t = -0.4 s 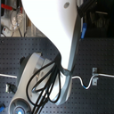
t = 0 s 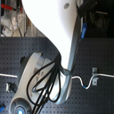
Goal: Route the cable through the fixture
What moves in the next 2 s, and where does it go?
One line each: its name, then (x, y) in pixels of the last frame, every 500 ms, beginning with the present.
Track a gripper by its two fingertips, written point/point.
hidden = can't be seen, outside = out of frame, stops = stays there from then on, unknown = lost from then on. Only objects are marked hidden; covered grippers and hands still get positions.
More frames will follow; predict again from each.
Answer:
robot gripper: (33, 80)/(34, 77) (36, 77)/(37, 74) (35, 75)/(36, 72) (35, 73)/(35, 70) (34, 71)/(34, 68)

